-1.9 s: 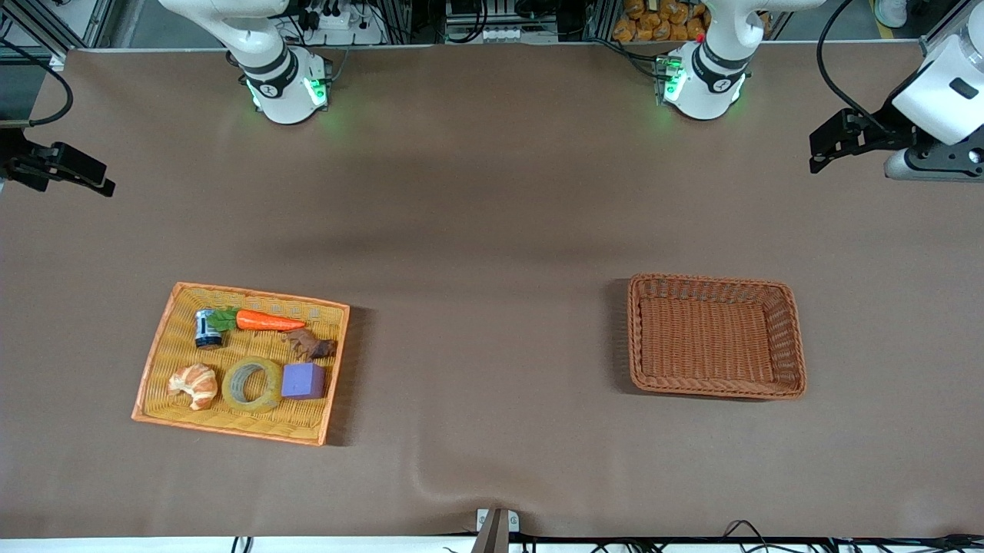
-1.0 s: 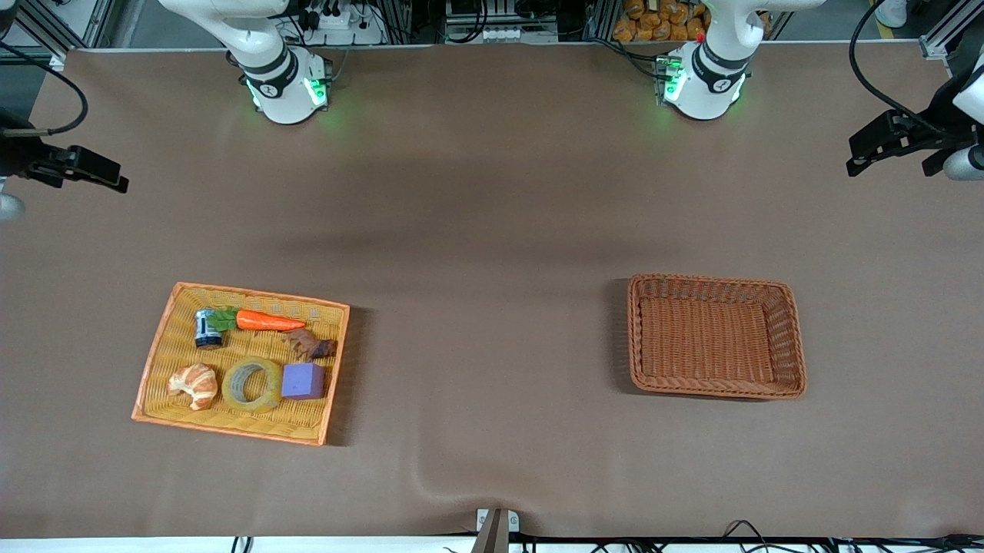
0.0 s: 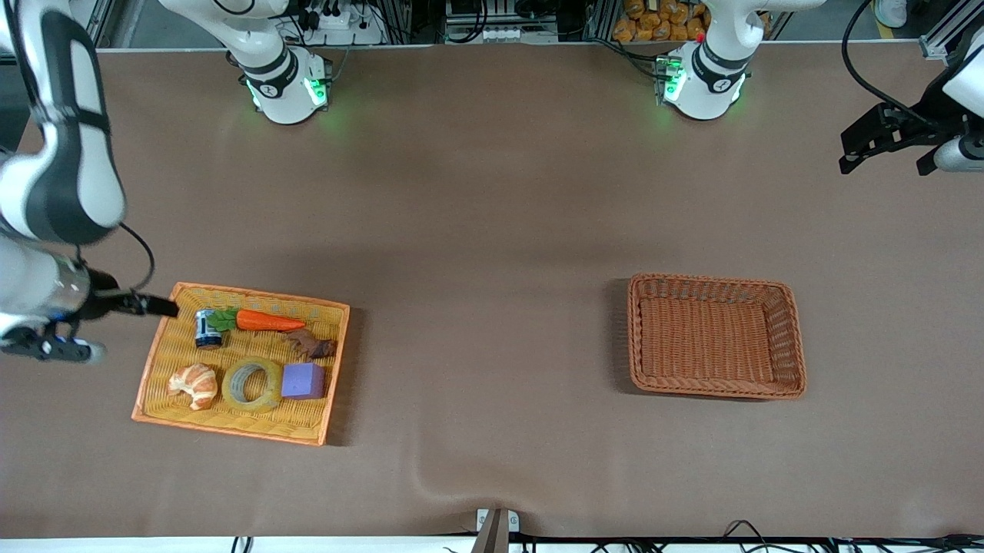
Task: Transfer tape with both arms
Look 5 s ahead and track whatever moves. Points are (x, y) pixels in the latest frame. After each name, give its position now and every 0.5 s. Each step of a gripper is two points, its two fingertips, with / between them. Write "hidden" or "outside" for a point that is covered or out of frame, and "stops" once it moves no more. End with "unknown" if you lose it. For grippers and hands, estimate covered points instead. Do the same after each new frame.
yellow tape roll: (252, 384) (252, 384) (252, 384) (248, 379) (237, 365) (250, 347) (375, 332) (455, 337) (476, 345) stops
robot's left gripper: (845, 169)/(916, 169) (833, 166)/(904, 168) (830, 165)/(900, 167) (831, 165)/(902, 167) (831, 166)/(901, 168) (830, 167)/(900, 169) (829, 167)/(899, 169) (829, 168)/(899, 169) (825, 169)/(894, 171) (768, 195)/(833, 201) (562, 272)/(614, 265)
robot's right gripper: (126, 308)/(174, 314) (173, 360)/(215, 371) (225, 356)/(258, 377) (220, 351)/(241, 368) (218, 346)/(225, 352) (220, 329)/(228, 335) (341, 307)/(350, 313) (448, 319)/(456, 325) (413, 330)/(436, 352) (250, 334)/(285, 360) (171, 304)/(217, 315)

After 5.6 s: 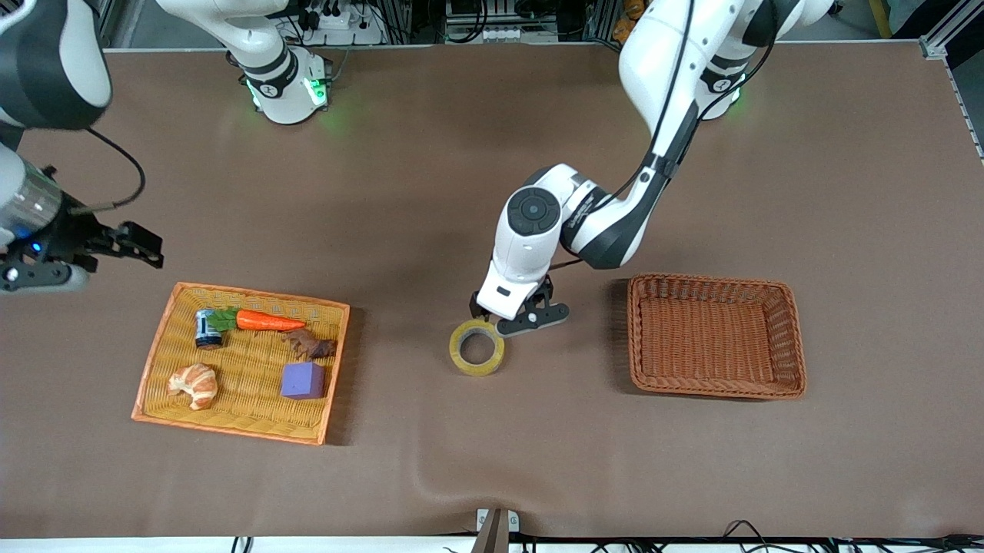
yellow tape roll: (477, 347) (475, 349) (474, 350) (475, 352) (537, 350) (696, 324) (709, 322) (720, 321) stops
robot's left gripper: (486, 317)/(528, 306) (479, 334)/(516, 322) (484, 340)/(507, 330) (487, 344)/(496, 340) (554, 340)/(564, 335) (715, 318)/(727, 314) (746, 319)/(755, 315) (739, 322)/(759, 314) (777, 328)/(823, 309) (827, 268)/(891, 259) (825, 224)/(892, 223)
robot's right gripper: (96, 265)/(157, 261) (65, 236)/(130, 232) (50, 224)/(118, 220) (52, 222)/(119, 217) (61, 225)/(129, 219) (67, 228)/(134, 222) (69, 229)/(136, 223) (72, 230)/(139, 223) (70, 230)/(137, 226) (50, 227)/(116, 230) (47, 225)/(110, 229)

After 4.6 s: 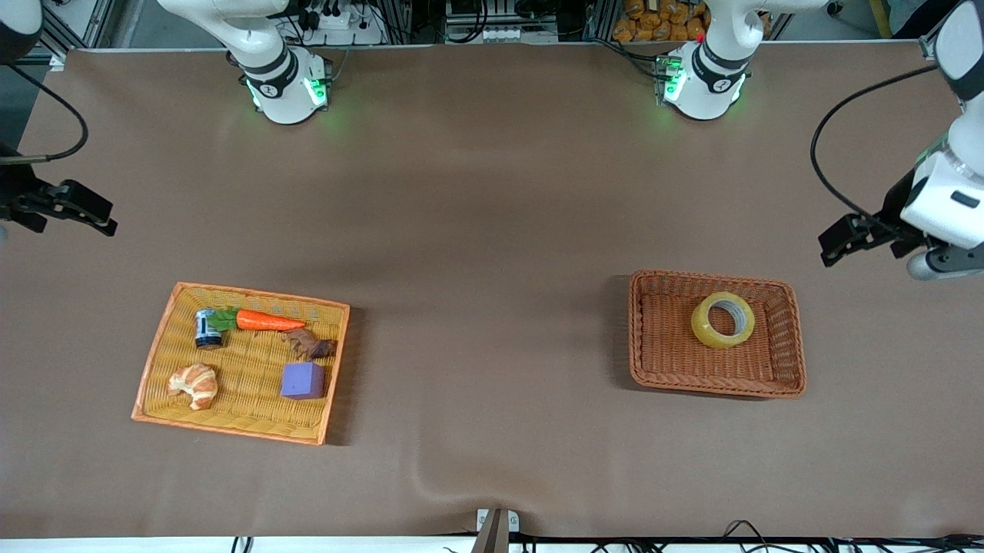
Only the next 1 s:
robot's left gripper: (828, 260)/(892, 251) (823, 222)/(889, 221) (831, 202)/(899, 203)

